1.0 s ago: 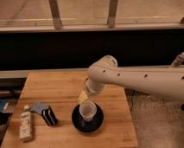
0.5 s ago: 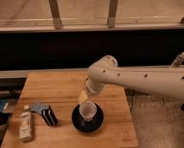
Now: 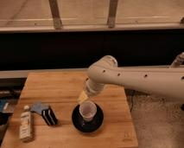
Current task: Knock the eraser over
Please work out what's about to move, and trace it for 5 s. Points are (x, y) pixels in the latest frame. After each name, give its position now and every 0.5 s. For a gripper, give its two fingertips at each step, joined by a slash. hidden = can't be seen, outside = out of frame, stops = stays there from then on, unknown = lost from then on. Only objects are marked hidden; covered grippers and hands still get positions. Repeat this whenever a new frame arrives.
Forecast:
black and white eraser: (49, 116) (49, 116) (49, 116) (49, 116) (49, 116) (49, 116) (48, 115) (47, 115) (48, 112) (58, 101) (57, 100)
blue sponge: (40, 109) (40, 109) (40, 109) (40, 109) (40, 109) (40, 109) (40, 109) (39, 109) (40, 108) (43, 106) (43, 106)
robot's right gripper: (80, 103)/(96, 92) (80, 103)/(96, 93) (85, 100)/(91, 96) (83, 101)/(84, 100) (65, 109)/(66, 108) (63, 111)/(64, 110) (61, 117)/(62, 116) (57, 123)/(58, 122) (46, 116)/(47, 115) (51, 104)/(52, 103) (63, 103)/(66, 100)

